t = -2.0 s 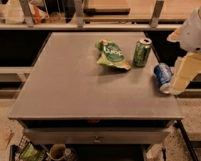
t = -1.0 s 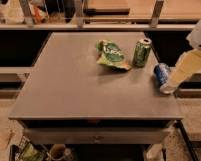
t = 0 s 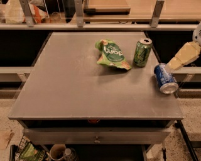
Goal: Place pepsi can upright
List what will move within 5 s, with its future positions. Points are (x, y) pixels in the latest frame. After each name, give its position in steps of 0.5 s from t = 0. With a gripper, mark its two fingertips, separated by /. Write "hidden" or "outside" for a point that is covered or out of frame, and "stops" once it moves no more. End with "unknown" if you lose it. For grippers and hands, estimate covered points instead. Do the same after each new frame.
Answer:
blue Pepsi can: (165, 78) (165, 78) (165, 78) (165, 78) (165, 78) (165, 78) (165, 78) (166, 78) (167, 75) (167, 70) (168, 65)
robot gripper: (167, 69)/(200, 44) (164, 68)/(200, 51) (160, 68)/(200, 57) (156, 67)/(199, 63) (152, 66)/(194, 68) (148, 69)/(191, 71) (145, 73)/(188, 75) (151, 79)/(179, 77) (153, 77)/(175, 74) (153, 72)/(172, 68) (154, 67)/(170, 62)

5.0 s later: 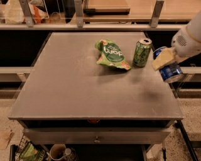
blue Pepsi can: (168, 65) (171, 62) (172, 61) (171, 61) (166, 62) (158, 66) (152, 69) (151, 69) (150, 70) (145, 73) (141, 74)
robot gripper: (154, 67)/(170, 62) (158, 64)/(169, 58) (160, 64)/(169, 57) (159, 64)/(167, 57) (155, 64)/(161, 57) (147, 68)/(153, 59) (140, 71)/(147, 61) (139, 71)/(145, 61) (138, 72)/(145, 63) (133, 76)/(141, 65) (130, 77)/(138, 66)

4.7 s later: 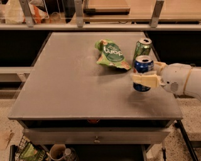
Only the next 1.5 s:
blue Pepsi can: (143, 73) (140, 74) (138, 76) (137, 78)
robot gripper: (132, 77)/(139, 66) (129, 77)/(138, 66) (127, 79)/(137, 68) (127, 82)/(137, 69)

